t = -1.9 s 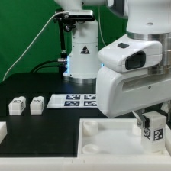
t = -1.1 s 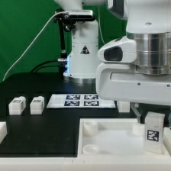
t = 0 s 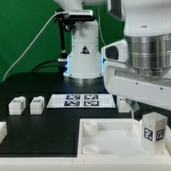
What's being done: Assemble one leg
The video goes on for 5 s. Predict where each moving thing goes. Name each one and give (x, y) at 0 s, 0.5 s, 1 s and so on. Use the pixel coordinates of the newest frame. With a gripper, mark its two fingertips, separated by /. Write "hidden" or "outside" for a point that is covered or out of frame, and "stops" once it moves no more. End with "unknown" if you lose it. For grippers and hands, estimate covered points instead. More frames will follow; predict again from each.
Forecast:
gripper: (141, 121)/outside (136, 125)/outside (139, 130)/(166, 119) (143, 129)/(162, 120) (147, 127)/(159, 122) (146, 125)/(163, 126) (147, 123)/(161, 128) (149, 123)/(160, 129) (142, 120)/(169, 134) (135, 125)/outside (136, 130)/(169, 123)

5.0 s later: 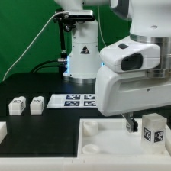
white table leg with markers: (154, 134) (154, 134) (154, 134) (154, 134) (156, 134) (157, 134) (158, 134) (158, 134) (157, 134) (154, 134) (154, 134)
white square tabletop: (122, 140) (122, 140) (122, 140) (122, 140) (124, 138) (126, 138) (126, 139) (126, 139) (126, 139) (123, 139) (124, 138)
gripper: (136, 130)/(169, 123) (139, 130)/(165, 124) (146, 129)/(160, 125) (146, 126)/(163, 129) (150, 125)/(161, 131) (153, 124)/(162, 132) (143, 122)/outside (138, 128)/outside (138, 132)/outside (147, 130)/(162, 127) (147, 129)/(163, 128)

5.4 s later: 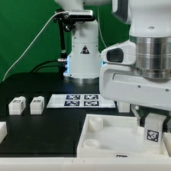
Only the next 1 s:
white table leg with markers: (154, 134) (150, 133) (151, 132)
white square tabletop: (124, 137) (121, 137) (120, 137)
gripper: (148, 127)/(165, 130) (136, 124)/(150, 131) (129, 122)/(159, 135)

